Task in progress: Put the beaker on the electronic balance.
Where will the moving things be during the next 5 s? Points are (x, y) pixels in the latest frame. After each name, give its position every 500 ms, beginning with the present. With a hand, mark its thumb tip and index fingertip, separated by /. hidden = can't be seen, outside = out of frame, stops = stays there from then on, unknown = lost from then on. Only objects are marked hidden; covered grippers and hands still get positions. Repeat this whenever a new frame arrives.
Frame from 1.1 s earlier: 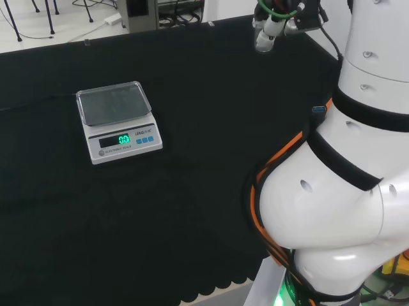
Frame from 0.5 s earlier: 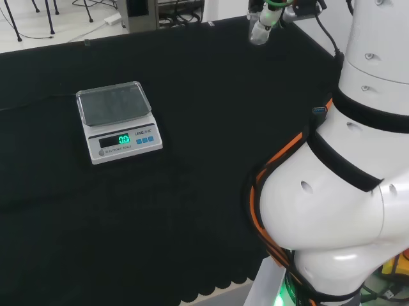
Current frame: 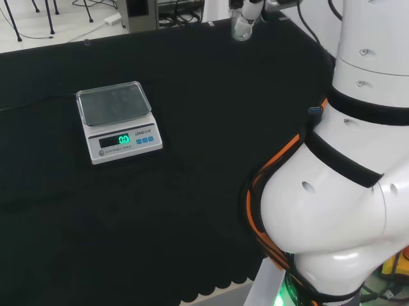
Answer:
clear glass beaker: (242, 25) (216, 28) (183, 39) (149, 52) (118, 64) (103, 74) (100, 81) (105, 85) (109, 88) (111, 91) (113, 95)
white robot hand: (240, 33)/(232, 14) (216, 36)/(204, 17) (184, 47)/(171, 29) (150, 60)/(135, 43) (120, 73)/(104, 56) (105, 83)/(89, 67) (102, 90)/(86, 75) (108, 94)/(91, 80) (112, 98)/(95, 84) (114, 102)/(97, 89) (116, 107)/(99, 93)

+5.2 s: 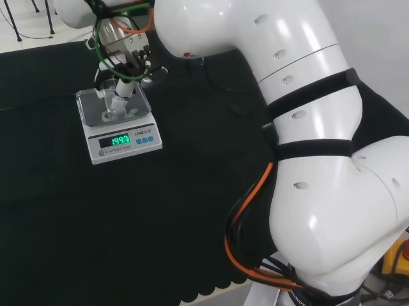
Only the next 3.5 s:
white robot hand: (116, 108)/(100, 95) (118, 110)/(103, 96) (116, 111)/(95, 90) (108, 105)/(90, 82) (103, 93)/(85, 68) (104, 81)/(84, 48) (116, 75)/(95, 33) (148, 59)/(136, 25)

